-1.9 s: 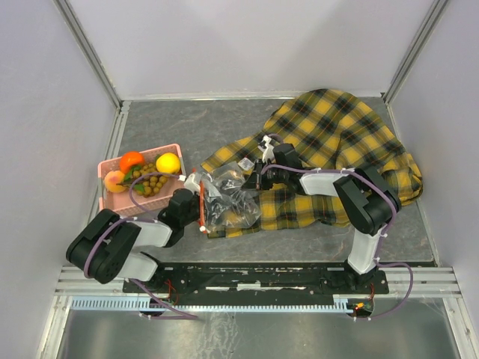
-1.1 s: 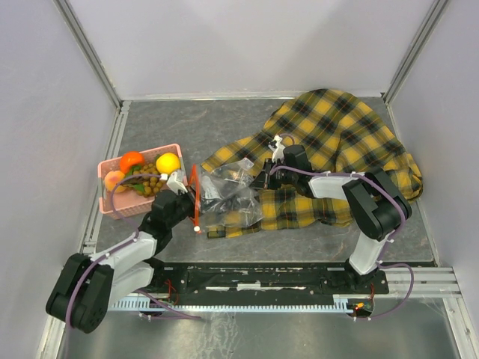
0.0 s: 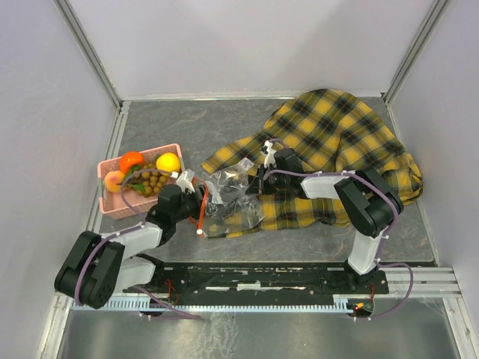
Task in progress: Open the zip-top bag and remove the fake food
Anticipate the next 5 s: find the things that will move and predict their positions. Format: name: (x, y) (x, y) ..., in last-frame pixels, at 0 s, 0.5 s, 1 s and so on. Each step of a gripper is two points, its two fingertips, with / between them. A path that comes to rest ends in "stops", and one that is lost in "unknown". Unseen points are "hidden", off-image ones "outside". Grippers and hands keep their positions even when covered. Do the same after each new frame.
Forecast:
bunch of dark fake grapes: (234, 201) (228, 203) (228, 203) (227, 202) (224, 202) (221, 202) (222, 202) (221, 202) (218, 203) stops
robot's left gripper: (215, 207)/(226, 204) (225, 207)/(236, 204) (228, 203)/(241, 200) (227, 205)/(234, 204) (224, 208)/(233, 206) (225, 208)/(229, 207) (227, 207)/(235, 205) (233, 205)/(234, 205) (225, 205)/(225, 204) stops
robot's right gripper: (246, 192)/(246, 192) (239, 198)/(239, 198) (233, 198)/(233, 198) (233, 199)/(233, 199) (239, 197)/(239, 197) (245, 196)/(245, 196) (239, 201)/(239, 201) (240, 201)/(240, 201) (251, 193)/(251, 193) (244, 198)/(252, 194) (249, 214)/(249, 214)

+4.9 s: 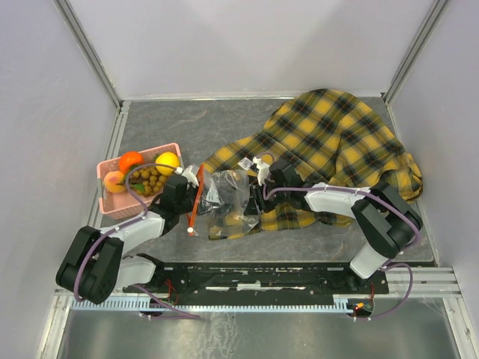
clear zip-top bag with orange zipper: (223, 203) (228, 203) (232, 203) (236, 203) (241, 201) (245, 196) (249, 191) stops
bunch of dark fake grapes: (217, 204) (214, 204) (210, 204) (205, 205) (201, 205) (199, 201) (197, 194) (181, 183) (161, 177) (168, 180) (169, 185)
robot's left gripper: (223, 205)/(223, 204) (219, 203)/(220, 203) (213, 203)/(213, 203) (207, 202)/(208, 202) (204, 202)/(204, 202) (201, 200)/(202, 200) (196, 195)/(196, 195) (181, 183)/(182, 183) (157, 178)/(158, 178) (143, 186)/(164, 173) (138, 179)/(158, 162)
robot's right gripper: (245, 213)/(250, 210) (253, 213)/(253, 213) (262, 206)/(262, 206) (268, 204)/(268, 204) (276, 200)/(276, 200) (281, 194)/(281, 194) stops

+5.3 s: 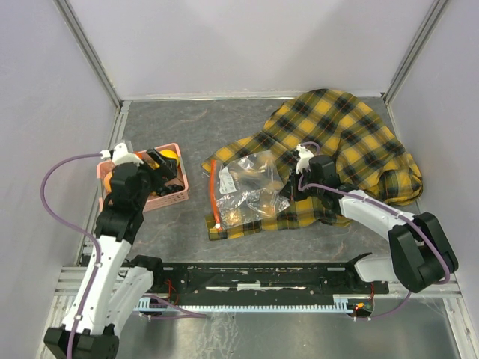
clear zip-top bag with orange zipper: (247, 190) (241, 181) (237, 182) stops
robot's left gripper: (154, 171)/(174, 160) (178, 176)/(194, 172) (182, 178)/(197, 175) (155, 141)/(176, 141) (152, 143)/(175, 141) (158, 147)/(180, 145) (165, 150)/(186, 149) stops
robot's right gripper: (280, 193)/(280, 193) (277, 179)/(277, 179) (267, 166)/(283, 164) (276, 122)/(298, 112) (282, 125)/(306, 119) (299, 128)/(327, 124) (304, 133)/(333, 128) (308, 135)/(338, 130) (312, 136)/(341, 131) (314, 135)/(344, 131) (316, 136)/(346, 133)

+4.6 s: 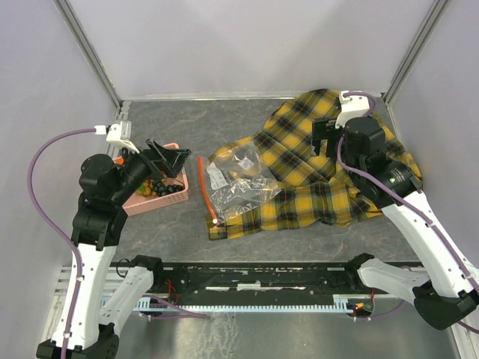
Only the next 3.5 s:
robot's right gripper: (314, 135)/(344, 131) (316, 136)/(347, 133) (317, 138)/(348, 134) (320, 139)/(350, 135) (310, 148)/(339, 140) (310, 148)/(338, 140) (314, 146)/(343, 140) (326, 141)/(357, 139)

